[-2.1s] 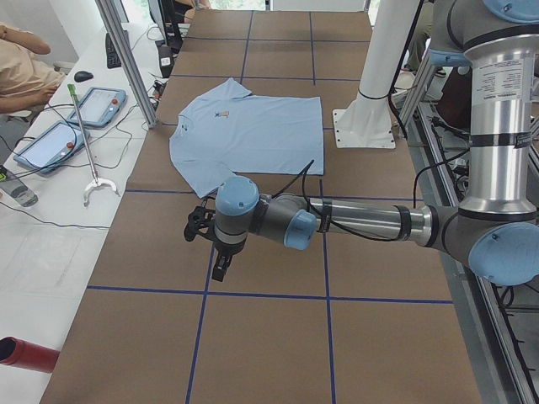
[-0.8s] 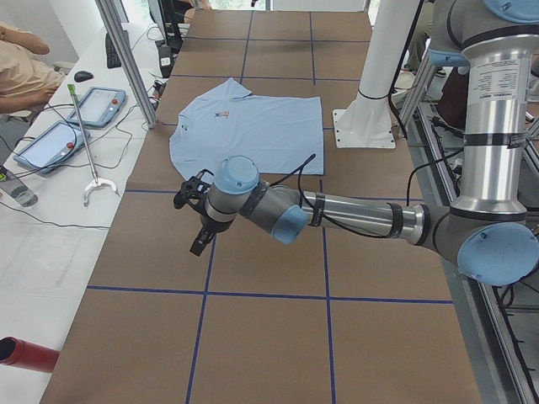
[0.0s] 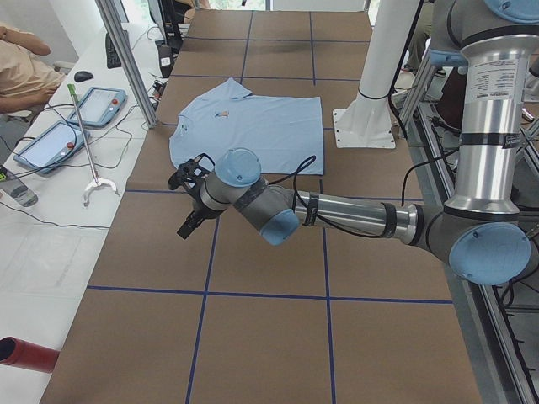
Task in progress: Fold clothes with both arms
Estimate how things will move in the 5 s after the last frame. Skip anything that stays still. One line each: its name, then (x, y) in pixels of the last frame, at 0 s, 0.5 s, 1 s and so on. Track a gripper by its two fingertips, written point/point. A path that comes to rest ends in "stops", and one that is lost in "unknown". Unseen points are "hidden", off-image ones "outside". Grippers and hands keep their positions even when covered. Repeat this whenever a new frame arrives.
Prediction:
robot's right gripper: (244, 7)/outside (235, 12)/(234, 6) (224, 46)/(227, 39) (228, 70)/(230, 63) (229, 76)/(230, 70) (232, 81)/(233, 76) (232, 82)/(233, 78) (232, 82)/(232, 79) (231, 81)/(231, 80) (227, 80)/(227, 80) (225, 89)/(225, 89)

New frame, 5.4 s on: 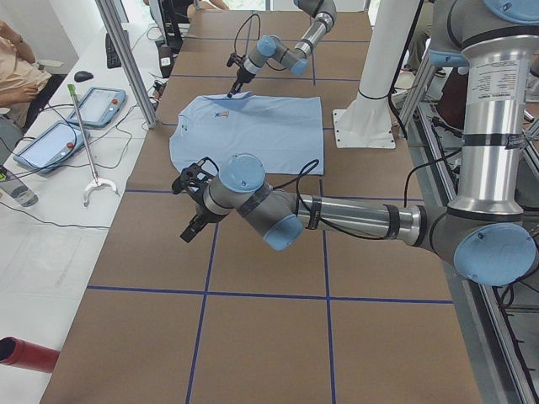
robot's left gripper: (187, 235)/(207, 213) (187, 236)/(207, 213) (187, 236)/(207, 213) (187, 236)/(207, 213) (185, 228)/(205, 206) (183, 209)/(199, 187) (184, 194)/(192, 174) (188, 192)/(191, 179) (195, 195)/(198, 182) (201, 197)/(203, 187) (201, 199)/(203, 189)
robot's right gripper: (229, 97)/(229, 97) (230, 102)/(230, 102) (228, 105)/(228, 105) (225, 106)/(226, 103) (213, 89)/(217, 80) (209, 48)/(211, 38) (217, 24)/(217, 16) (220, 21)/(220, 13) stops

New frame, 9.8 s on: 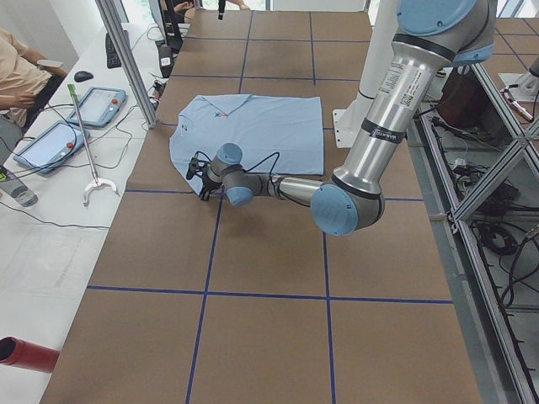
robot's left gripper: (201, 197)/(202, 194) (202, 194)/(202, 193) (202, 181)/(202, 181) (212, 158)/(212, 158) (214, 146)/(214, 146) (213, 145)/(213, 145) (215, 146)/(217, 135) (231, 138)/(236, 122) (244, 132)/(251, 114) (254, 140)/(259, 123) (265, 155)/(267, 141)
robot's right gripper: (221, 21)/(221, 14) (221, 21)/(221, 14) (221, 21)/(221, 14) (221, 21)/(221, 14) (221, 21)/(221, 14) (222, 21)/(221, 14) (222, 21)/(222, 13) (234, 28)/(236, 22) (254, 38)/(257, 33) (267, 46)/(273, 42) (290, 69)/(295, 65)

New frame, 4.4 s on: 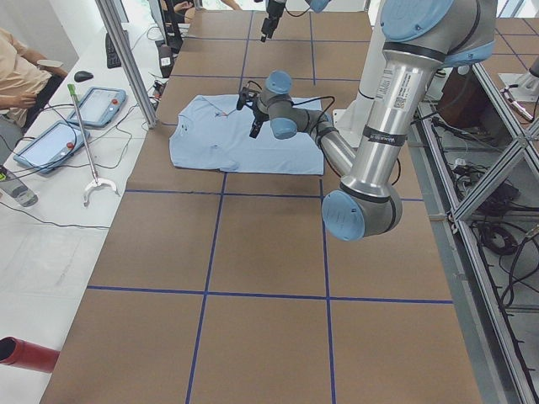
robot's left gripper: (251, 136)/(258, 119) (262, 152)/(265, 137) (281, 166)/(282, 151) (300, 168)/(299, 154) (315, 172)/(313, 159) (321, 176)/(319, 163) (322, 176)/(320, 164) (323, 176)/(321, 165) (323, 174)/(321, 165) (322, 170)/(321, 168) (322, 167)/(321, 166)
robot's right gripper: (263, 44)/(270, 40) (286, 65)/(291, 61) (302, 78)/(307, 74) (310, 83)/(315, 80) (310, 83)/(315, 80) (310, 83)/(315, 80) (310, 83)/(315, 80) (310, 83)/(315, 79) (310, 83)/(315, 79) (310, 83)/(315, 80) (312, 90)/(317, 86)

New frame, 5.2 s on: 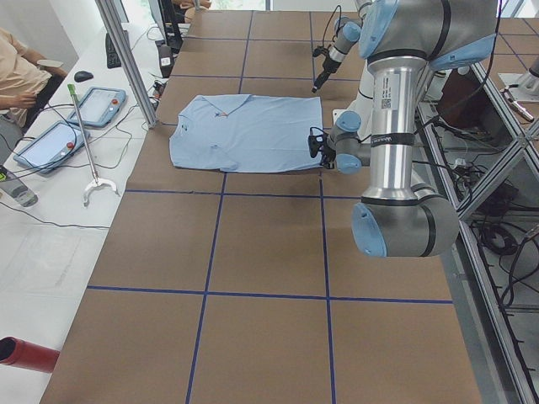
light blue T-shirt: (247, 134) (247, 134) (247, 134) (247, 134) (247, 134) (251, 132) (258, 129) (263, 127) (254, 130) (246, 133) (243, 134)
robot's left gripper: (322, 164)/(322, 164) (322, 163)/(322, 163) (322, 163)/(322, 162) (322, 163)/(321, 162) (322, 162)/(321, 162) (322, 156)/(322, 156) (337, 122)/(337, 122) (325, 109)/(325, 108) (278, 114)/(279, 113) (241, 128)/(241, 128) (221, 149)/(221, 149)
robot's right gripper: (313, 93)/(318, 90) (315, 97)/(319, 93) (316, 99)/(319, 96) (317, 100)/(319, 98) (317, 100)/(319, 99) (318, 95)/(318, 95) (325, 68)/(325, 68) (316, 54)/(316, 54) (284, 52)/(284, 52) (253, 67)/(253, 67) (236, 80)/(236, 80)

